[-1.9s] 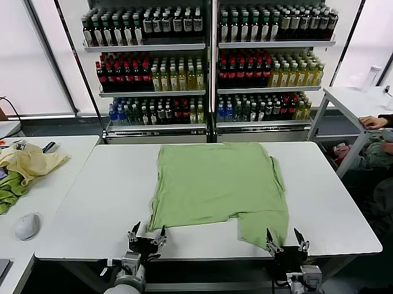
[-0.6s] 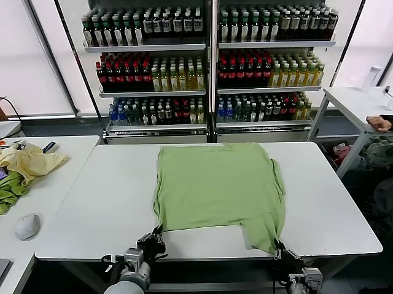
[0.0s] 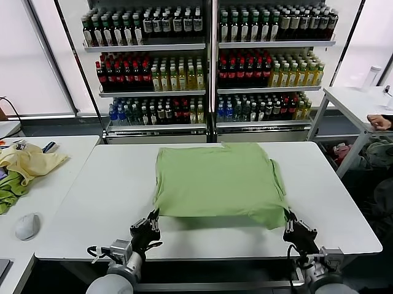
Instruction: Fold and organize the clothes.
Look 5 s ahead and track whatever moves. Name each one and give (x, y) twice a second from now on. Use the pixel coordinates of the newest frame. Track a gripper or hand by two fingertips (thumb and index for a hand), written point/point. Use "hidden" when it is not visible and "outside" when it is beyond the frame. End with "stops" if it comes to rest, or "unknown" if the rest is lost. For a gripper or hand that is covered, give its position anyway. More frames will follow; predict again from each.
green shirt: (220, 183) (219, 175) (217, 174) (218, 174) (219, 174) (219, 174) (220, 176) (220, 185) (219, 193) (218, 200) (218, 203)
grey handheld controller: hidden (392, 108) (390, 111) (389, 116) (388, 120) (386, 123) (391, 124) hidden hidden (388, 104) (381, 102)
human hand on the right: outside (387, 118)/(377, 122) (389, 119)/(376, 123) (390, 122)/(379, 127) (391, 120)/(379, 130) (391, 111)/(375, 134) outside outside outside (391, 99)/(376, 115) (386, 89)/(365, 112)
robot's left gripper: (158, 208)/(160, 209) (160, 194)/(162, 194) (165, 185)/(166, 186) (153, 185)/(163, 187) (150, 190)/(172, 196) (156, 194)/(168, 197) (163, 199)/(165, 199) (157, 209)/(159, 210) (140, 225)/(148, 227) (128, 212)/(151, 217) (142, 187)/(165, 190)
robot's right gripper: (285, 202)/(283, 202) (280, 181)/(278, 182) (272, 175)/(270, 175) (278, 180)/(264, 182) (295, 193)/(272, 194) (286, 199)/(275, 199) (282, 203)/(280, 203) (288, 214)/(285, 214) (296, 220)/(284, 221) (297, 196)/(272, 199) (277, 169)/(255, 172)

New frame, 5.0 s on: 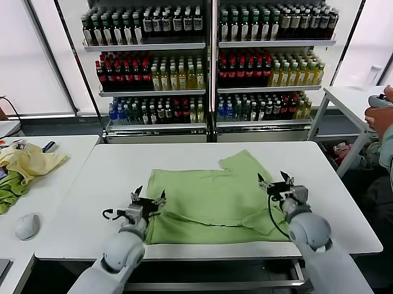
green shirt: (218, 203) (218, 203) (218, 203) (217, 203) (216, 204) (217, 205) (219, 207) (219, 210) (219, 214) (219, 217) (214, 217)
grey handheld controller: (381, 102) (365, 107) (361, 113) (363, 114) (367, 109) (376, 107) (385, 111) (388, 119) (387, 128) (385, 137) (379, 133)
human hand on the right: (386, 89)/(365, 112) (367, 93)/(350, 117) (360, 99)/(350, 122) (361, 101)/(352, 125) (366, 96)/(357, 121) (376, 97)/(366, 121) (387, 105)/(377, 125) (392, 114)/(380, 133) (392, 124)/(379, 141) (392, 134)/(376, 149) (379, 119)/(364, 147)
robot's left gripper: (142, 187)/(165, 190) (144, 170)/(165, 173) (143, 173)/(163, 174) (152, 177)/(163, 177) (159, 179)/(160, 179) (154, 176)/(156, 176) (152, 178)/(154, 178) (156, 196)/(157, 197) (144, 198)/(157, 199) (141, 209)/(163, 210) (145, 216)/(152, 216)
robot's right gripper: (277, 169)/(255, 172) (268, 155)/(249, 158) (262, 158)/(244, 160) (254, 165)/(244, 166) (250, 167)/(248, 168) (252, 162)/(251, 162) (263, 168)/(262, 168) (273, 189)/(272, 189) (284, 199)/(271, 200) (294, 202)/(270, 204) (294, 199)/(270, 201)

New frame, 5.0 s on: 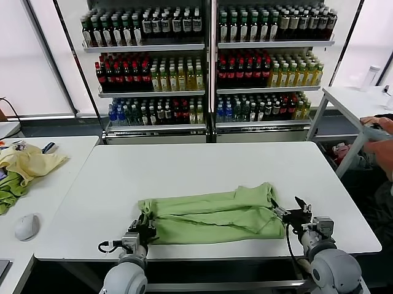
green shirt: (214, 217) (170, 217) (171, 215) (172, 214) (173, 213) (172, 213) (172, 213) (172, 213) (173, 213) (148, 209) (93, 197)
grey handheld controller: (379, 133) (364, 106) hidden hidden hidden (376, 120) (374, 129) (376, 134) (376, 134) (363, 112) (382, 83)
human hand on the right: (379, 119)/(364, 147) (375, 89)/(342, 119) outside outside outside (378, 111)/(363, 129) (373, 120)/(363, 139) (370, 127)/(366, 148) (358, 132)/(363, 151) (344, 109)/(344, 128) (379, 90)/(370, 103)
robot's left gripper: (145, 216)/(152, 216) (101, 208)/(103, 208) (92, 184)/(94, 184) (153, 186)/(155, 185) (180, 190)/(190, 189) (171, 189)/(192, 186) (130, 203)/(153, 201) (134, 211)/(152, 209) (147, 211)/(151, 210) (132, 204)/(133, 203) (70, 178)/(71, 177)
robot's right gripper: (294, 199)/(270, 201) (293, 194)/(269, 196) (293, 192)/(269, 195) (296, 191)/(271, 194) (293, 192)/(269, 195) (291, 193)/(267, 195) (290, 193)/(265, 196) (292, 193)/(268, 196) (293, 194)/(268, 196) (294, 192)/(269, 194) (292, 188)/(267, 191)

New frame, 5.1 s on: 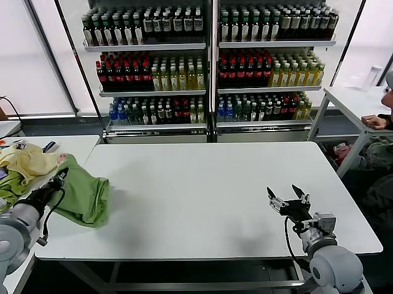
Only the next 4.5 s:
green shirt: (80, 194) (121, 194) (161, 194) (172, 197) (173, 197) (175, 197) (190, 193) (202, 190) (212, 186) (222, 183)
grey handheld controller: (391, 78) hidden hidden hidden (391, 108) (391, 111) (391, 110) hidden hidden hidden
human hand on the right: (392, 89)/(382, 100) outside outside outside (392, 113)/(383, 122) (392, 115)/(383, 124) (392, 115)/(386, 123) outside outside outside
robot's left gripper: (68, 171)/(70, 170) (132, 182)/(134, 182) (188, 183)/(192, 185) (186, 175)/(205, 179) (136, 182)/(162, 183) (115, 194)/(142, 192) (112, 197)/(139, 196) (115, 197)/(142, 196) (121, 198)/(149, 197) (128, 196)/(157, 197)
robot's right gripper: (292, 189)/(267, 191) (292, 188)/(267, 190) (296, 186)/(270, 188) (281, 184)/(256, 187) (230, 191)/(208, 193) (207, 198)/(191, 198) (209, 193)/(205, 193) (242, 180)/(240, 180) (260, 173)/(247, 175) (289, 183)/(264, 187)

